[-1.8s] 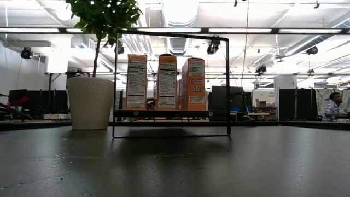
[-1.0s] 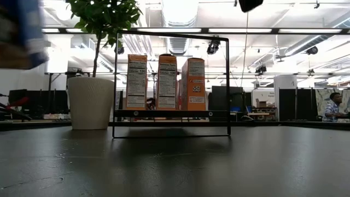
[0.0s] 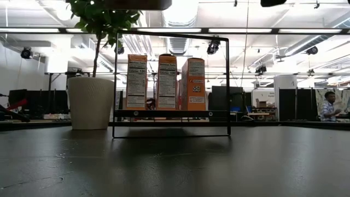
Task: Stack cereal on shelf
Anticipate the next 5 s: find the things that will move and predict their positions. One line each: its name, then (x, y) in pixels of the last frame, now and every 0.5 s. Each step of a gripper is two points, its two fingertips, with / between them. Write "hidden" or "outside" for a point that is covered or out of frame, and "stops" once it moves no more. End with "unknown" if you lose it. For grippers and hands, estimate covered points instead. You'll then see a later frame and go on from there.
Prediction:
blue cereal box: (137, 1) (161, 3) (162, 5) (164, 5) (167, 4) (175, 3) (182, 1) (191, 11) (199, 43) (200, 69) (196, 78)
right gripper: outside outside outside outside outside outside outside outside (194, 43)/(197, 38) (198, 67)/(199, 63) (194, 76)/(196, 72)

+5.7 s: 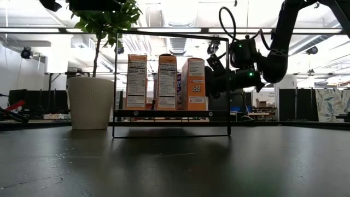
right gripper: (189, 88)/(192, 85) (189, 87)/(193, 84) (189, 79)/(193, 77) (189, 66)/(193, 65) (195, 65)/(198, 66) (200, 88)/(202, 88) (196, 87)/(198, 87) (197, 85)/(199, 85) (190, 54)/(193, 55) (189, 58)/(191, 59) (190, 65)/(193, 66)

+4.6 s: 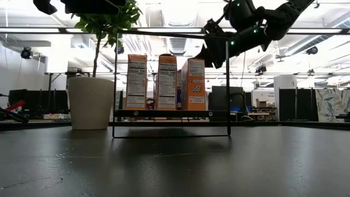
right gripper: (189, 61)/(191, 62) (191, 66)/(193, 67) (194, 64)/(196, 65) (196, 74)/(199, 75) (197, 82)/(199, 82) (196, 80)/(198, 79) (193, 75)/(194, 72) (191, 69)/(191, 65) (192, 69)/(189, 64) (192, 76)/(188, 71) (192, 82)/(188, 77)

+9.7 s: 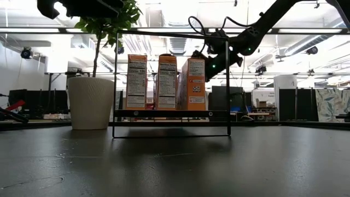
left gripper: (118, 15)/(124, 5) (118, 15)/(124, 5) (117, 15)/(123, 6) (117, 15)/(123, 6) (117, 15)/(123, 6) (117, 15)/(123, 6) (117, 15)/(123, 6) (116, 16)/(122, 7) (113, 19)/(120, 9) (98, 12)/(104, 7) (88, 13)/(88, 11)
right gripper: (190, 86)/(186, 81) (191, 85)/(187, 80) (193, 72)/(189, 66) (179, 47)/(182, 47) (169, 47)/(171, 48) (164, 57)/(166, 58) (164, 66)/(166, 66) (164, 69)/(165, 69) (161, 55)/(163, 56) (178, 30)/(179, 31) (215, 32)/(216, 30)

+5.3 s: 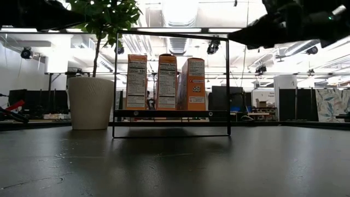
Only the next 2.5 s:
left gripper: (86, 19)/(86, 17) (84, 28)/(84, 26) (84, 31)/(84, 28) stops
right gripper: (227, 37)/(229, 35) (249, 36)/(250, 33) (260, 38)/(261, 36) (265, 40)/(266, 37) (270, 42)/(271, 39) (273, 43)/(274, 41)

